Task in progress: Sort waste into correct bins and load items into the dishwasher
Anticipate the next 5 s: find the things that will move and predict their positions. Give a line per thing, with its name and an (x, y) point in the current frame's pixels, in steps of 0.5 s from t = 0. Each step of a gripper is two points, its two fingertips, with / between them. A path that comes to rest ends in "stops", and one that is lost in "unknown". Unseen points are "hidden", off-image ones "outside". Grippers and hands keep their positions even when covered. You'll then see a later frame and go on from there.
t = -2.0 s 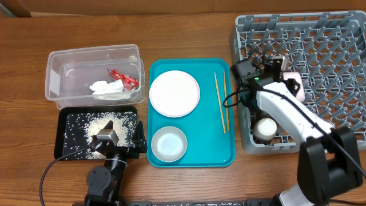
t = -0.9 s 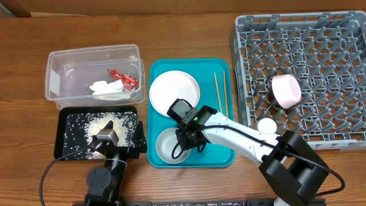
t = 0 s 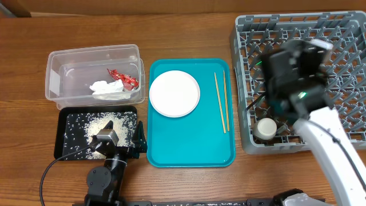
light grey bowl: (299, 56) (333, 75) (333, 80) (335, 81) (333, 83) (329, 80) (324, 81) (312, 85) hidden (304, 89) (304, 89)
robot's right gripper: (323, 71)/(323, 71) (354, 91)/(354, 91) (342, 90)/(343, 90) (347, 89)/(347, 89) (345, 91)/(345, 91) (342, 86)/(342, 86) (332, 90)/(336, 90) (312, 85)/(329, 86) (226, 87)/(245, 86) (210, 110)/(221, 109) (216, 110)/(222, 109)

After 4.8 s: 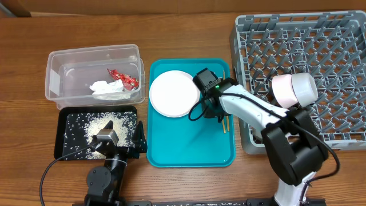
wooden chopstick: (220, 103) (219, 97) (231, 68) (261, 66) hidden hidden hidden hidden hidden hidden hidden
wooden chopstick: (226, 101) (226, 101) (226, 101) (226, 101) (226, 101) (225, 101) (222, 98) (236, 80) (259, 76) hidden hidden
robot's right gripper: (214, 111)/(223, 109) (221, 116)/(221, 116) (244, 74)/(244, 74) (255, 81)/(258, 81) (223, 89)/(235, 87) (222, 105)/(230, 103) (224, 108)/(224, 108) (238, 72)/(238, 72) (254, 83)/(261, 82) (206, 90)/(219, 87) (202, 101)/(202, 101)

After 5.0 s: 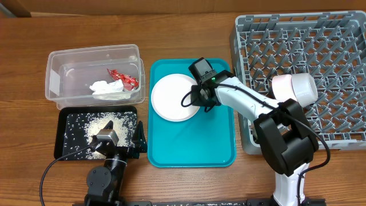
pale pink plate: (177, 97) (209, 76) (284, 24) (303, 27) (293, 40) (288, 47) stops
robot's right gripper: (201, 100)/(202, 100) (230, 69)/(230, 69) (325, 39)/(325, 39) (319, 35)/(319, 35) (307, 36)/(324, 36) (248, 53)/(279, 47) (193, 116)/(225, 98) (273, 111)/(313, 102) (277, 112)/(311, 110) (260, 119)/(288, 112) (257, 120)/(285, 114)

